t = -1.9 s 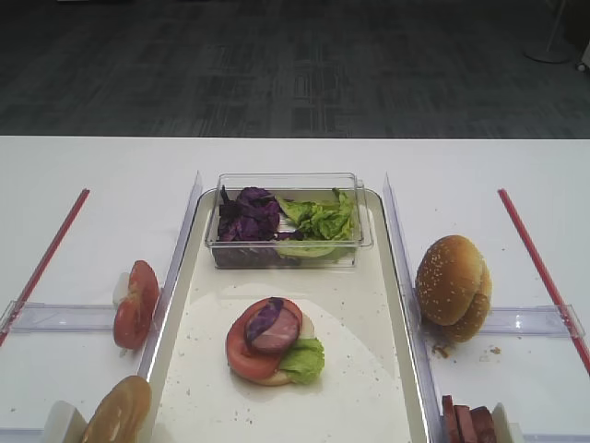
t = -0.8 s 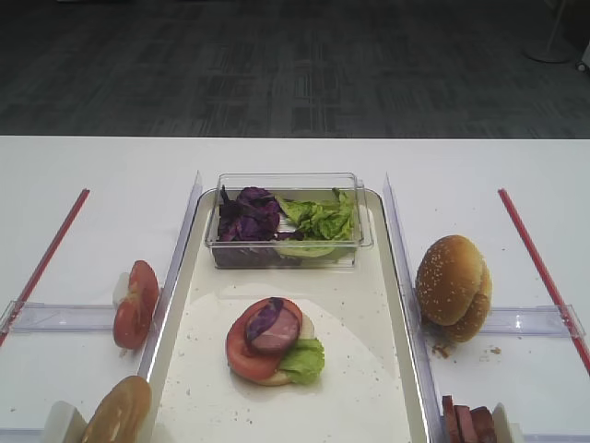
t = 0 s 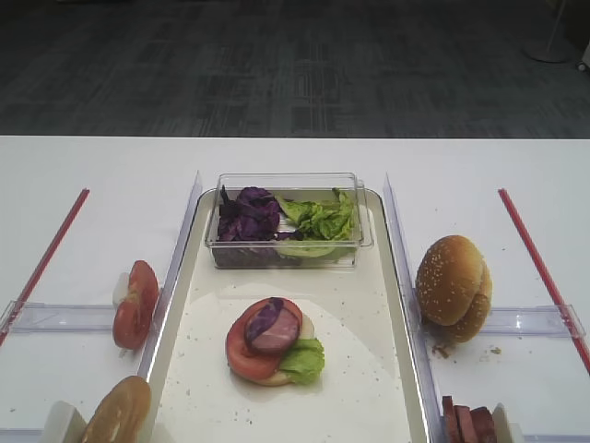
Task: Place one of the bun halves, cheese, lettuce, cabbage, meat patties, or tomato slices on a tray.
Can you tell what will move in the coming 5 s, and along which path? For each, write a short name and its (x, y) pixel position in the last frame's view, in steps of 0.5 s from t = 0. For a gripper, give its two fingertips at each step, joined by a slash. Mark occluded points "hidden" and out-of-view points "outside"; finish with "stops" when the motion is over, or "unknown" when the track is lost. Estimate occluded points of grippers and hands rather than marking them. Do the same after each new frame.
robot's right gripper: outside outside outside (559, 237)/outside (544, 238)/outside (470, 247)/(539, 248) (408, 240)/(475, 243) (403, 259)/(469, 262) (401, 259)/(460, 263) (402, 259)/(459, 262) (397, 269)/(454, 274)

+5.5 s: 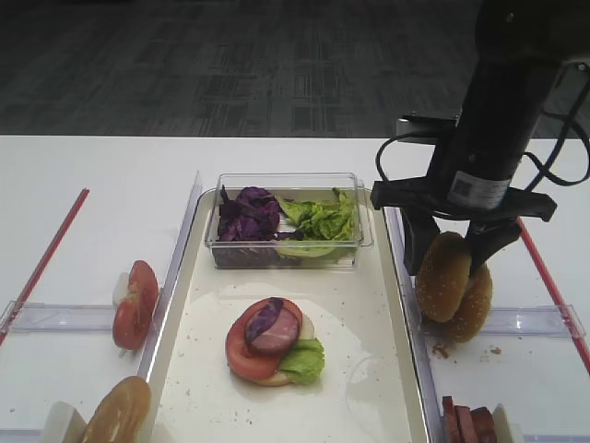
sesame bun top half: (443, 277) (440, 277) (443, 271) (423, 257) (387, 250) (339, 247) (290, 245) (267, 257) (266, 283) (265, 306) (270, 313)
robot's right gripper: (407, 271)/(451, 274) (421, 272)/(442, 273) (425, 268)/(446, 269) (427, 246)/(448, 247) (331, 220)/(349, 227) (282, 179)/(298, 191) (275, 193)/(290, 204) (240, 247)/(257, 256) (245, 272)/(262, 280) (249, 295)/(265, 302) (251, 299)/(268, 307)

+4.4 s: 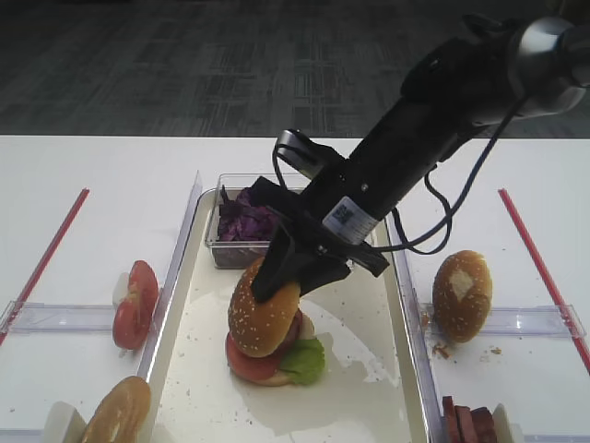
sesame bun top half: (265, 305) (269, 312) (274, 318) (277, 323) (281, 330) stops
robot's right gripper: (249, 293)/(265, 301) (249, 298)/(265, 305) (236, 295)/(288, 316) (245, 303)/(300, 322) (262, 297)/(316, 315) (274, 288)/(326, 309) (264, 258)/(318, 282) (264, 211)/(321, 237) (270, 190)/(330, 217) (399, 243)/(462, 232) (443, 234)/(511, 221)

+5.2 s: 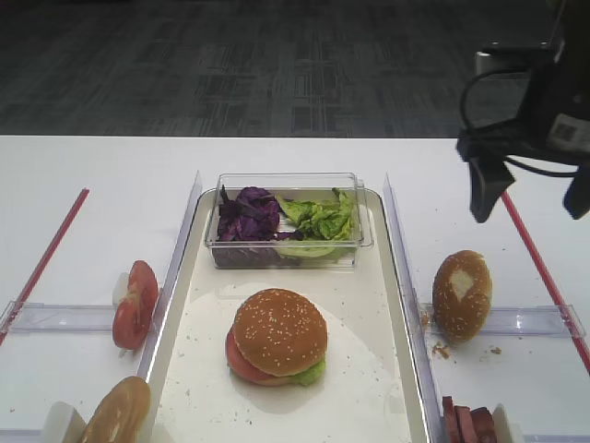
robot's right gripper: (487, 215)/(558, 213) (552, 203)/outside (561, 211)/outside outside outside outside outside outside stops

